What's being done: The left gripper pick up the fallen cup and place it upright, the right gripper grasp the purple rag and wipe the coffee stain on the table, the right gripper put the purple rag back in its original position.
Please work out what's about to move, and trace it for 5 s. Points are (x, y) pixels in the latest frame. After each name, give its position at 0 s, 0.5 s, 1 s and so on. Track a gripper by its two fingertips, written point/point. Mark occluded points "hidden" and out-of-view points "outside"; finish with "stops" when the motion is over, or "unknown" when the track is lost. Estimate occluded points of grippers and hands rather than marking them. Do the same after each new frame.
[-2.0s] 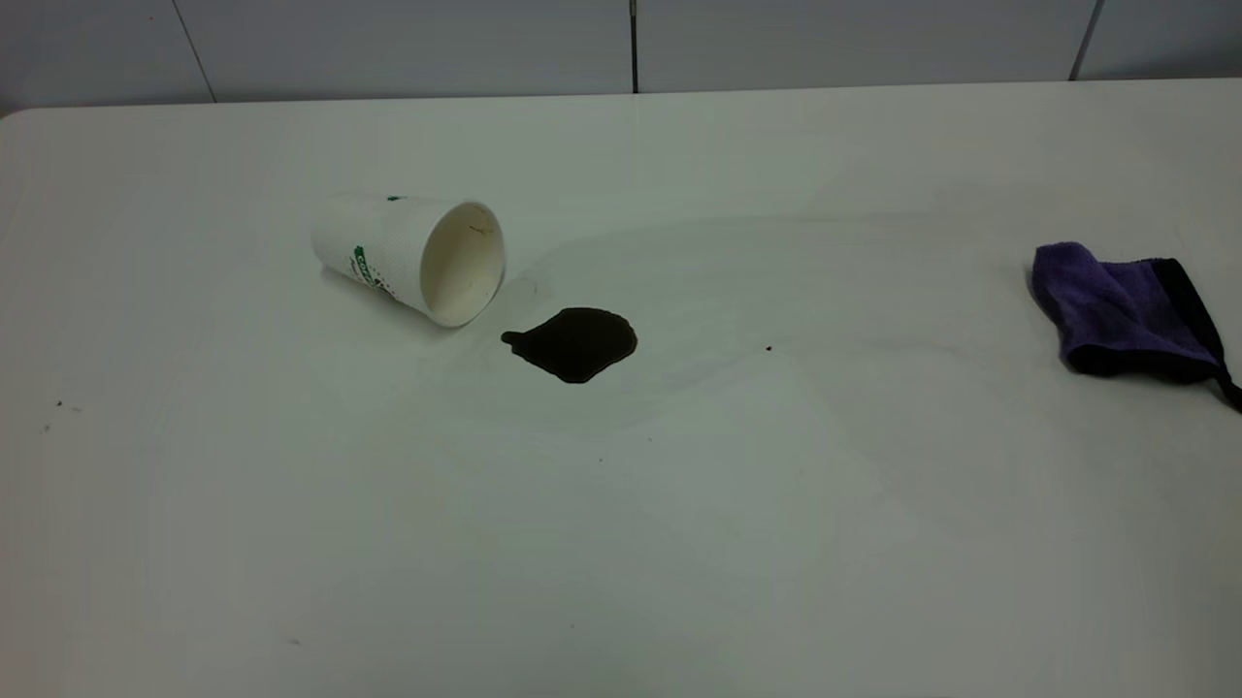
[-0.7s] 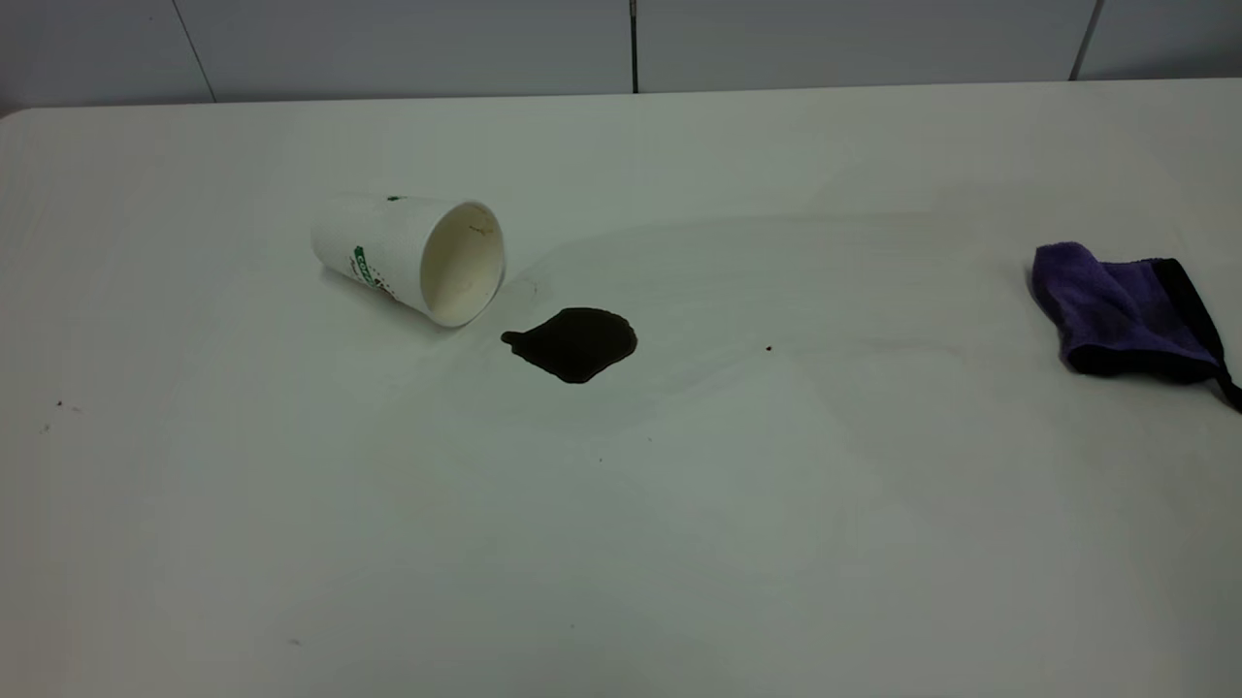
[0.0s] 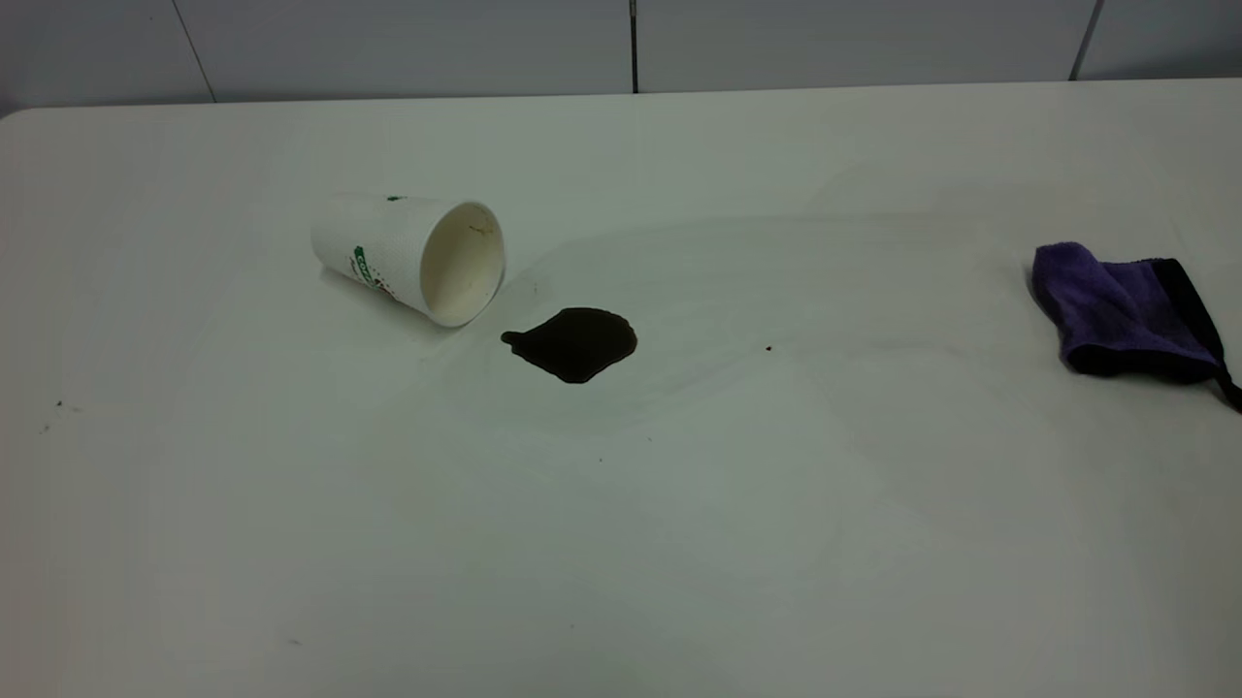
white paper cup: (409, 256) (409, 256) (409, 256) (409, 256) (409, 256) (404, 254) (418, 173) (414, 78) (418, 129) (424, 186) (424, 202)
robot's left gripper: outside outside outside (307, 61)/(400, 133) (383, 174)/(447, 249) (397, 181)/(439, 250) (398, 122)/(399, 124) outside (370, 114)/(371, 114) (387, 166)/(407, 167) outside

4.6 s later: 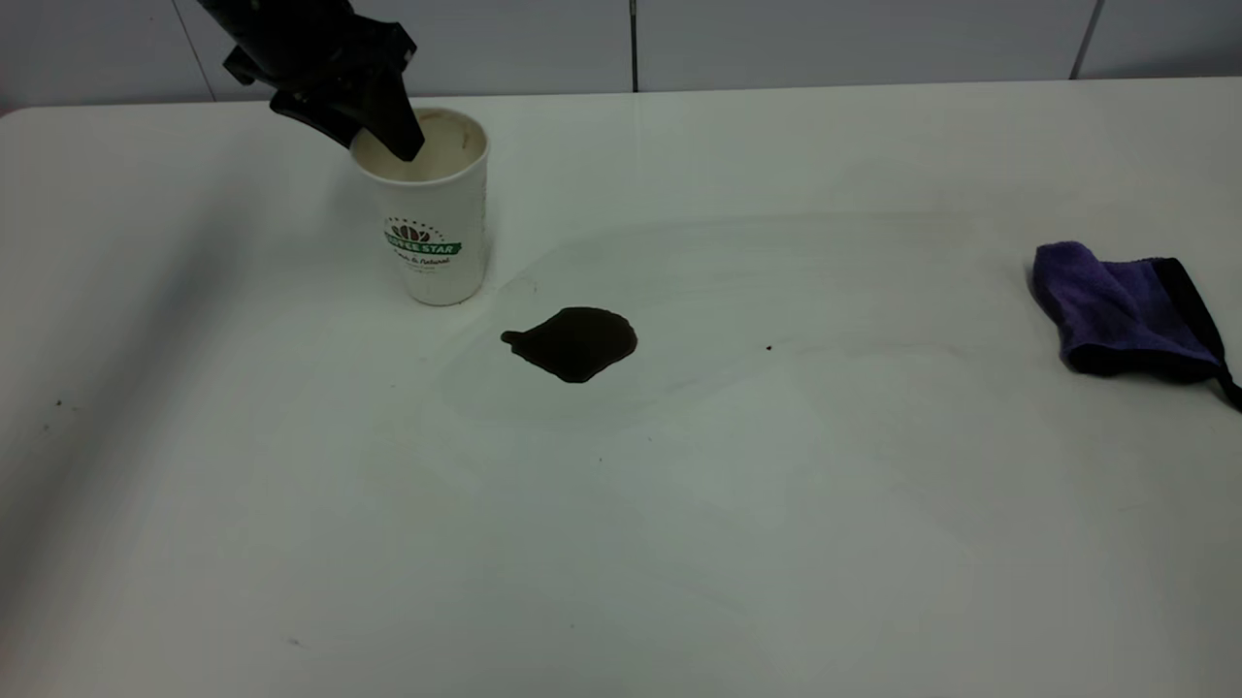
robot's left gripper: (379, 157)/(415, 158) outside outside stops

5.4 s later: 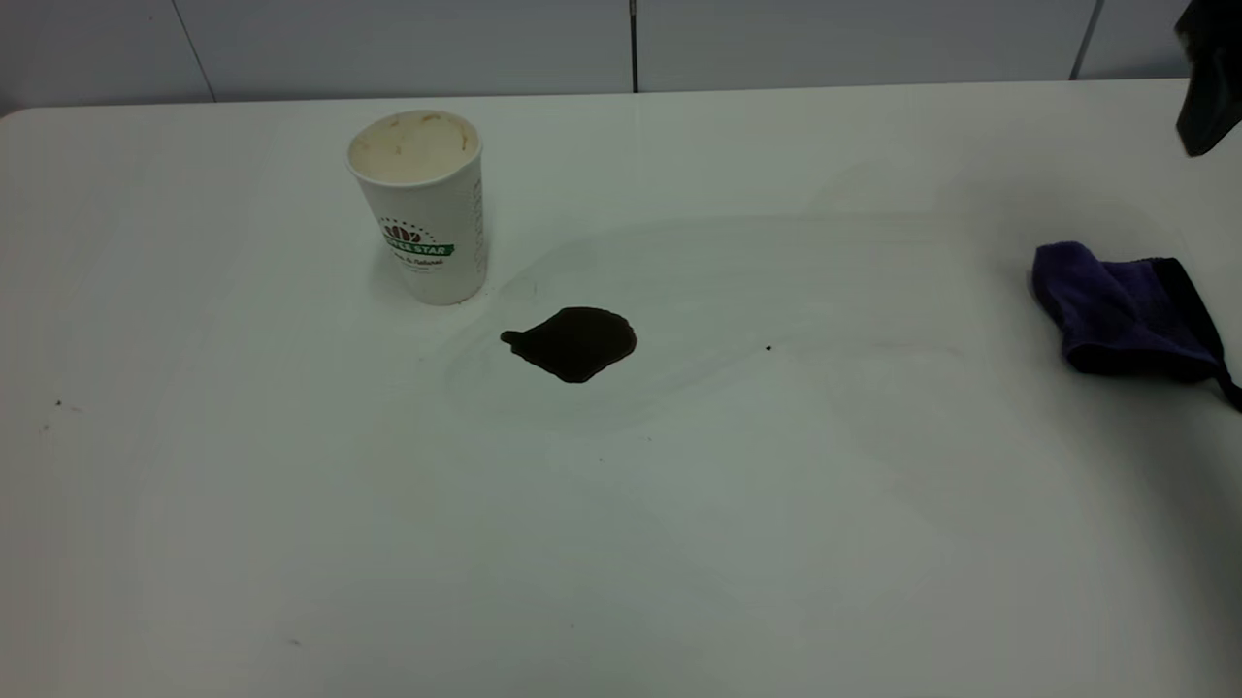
purple rag with black trim: (1129, 316) (1129, 316) (1127, 317) (1066, 317) (821, 298) (673, 312) (593, 348) (552, 344) (562, 332) (586, 319) (587, 319)
robot's right gripper: (1161, 97)/outside (1061, 225)/(1161, 210) (1075, 297)/(1162, 287) (1055, 312)/(1063, 312) (790, 262)/(797, 262) (653, 297)/(660, 297) (539, 355)/(547, 354) (506, 344)/(514, 344) (532, 328)/(540, 329) (469, 373)/(477, 373) (597, 293)/(604, 295)

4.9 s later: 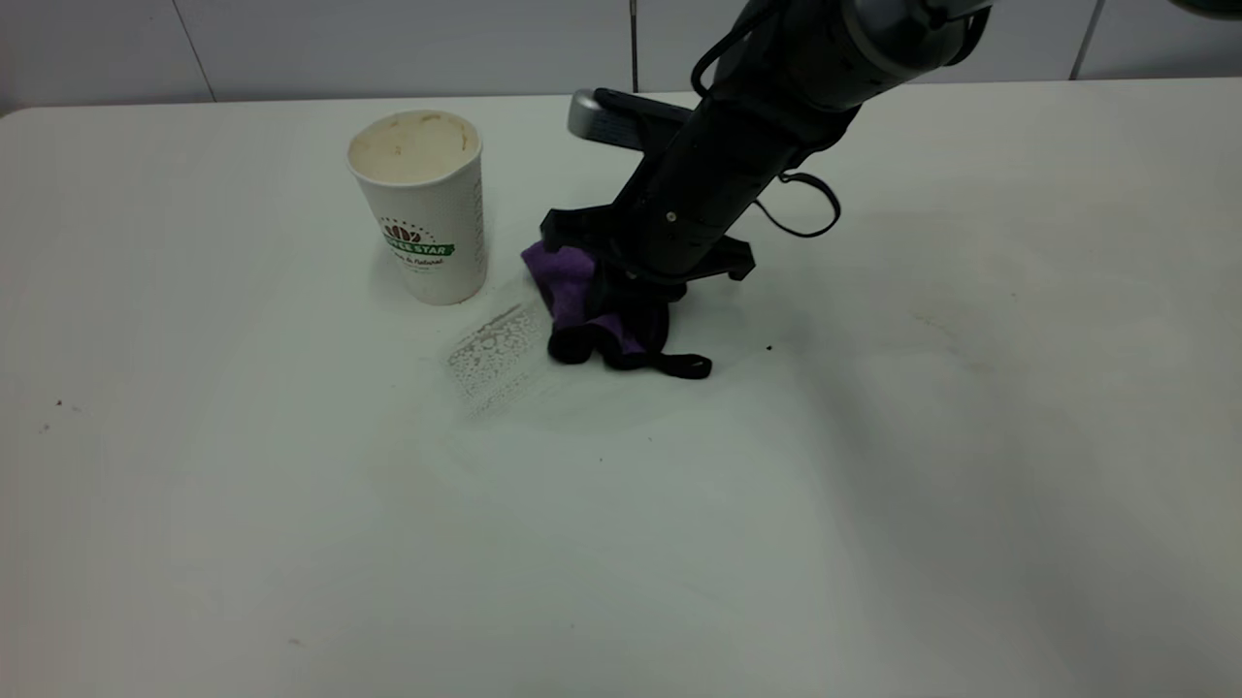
purple rag with black trim: (603, 308) (534, 353) (466, 399) (560, 326) (754, 279) (947, 264) stops
robot's right gripper: (571, 308)/(579, 309) (571, 300)/(578, 301) (428, 396)/(437, 395) (517, 323)/(525, 323) (760, 272)/(767, 274) (920, 236)/(955, 241) outside/(1092, 2) outside outside stops

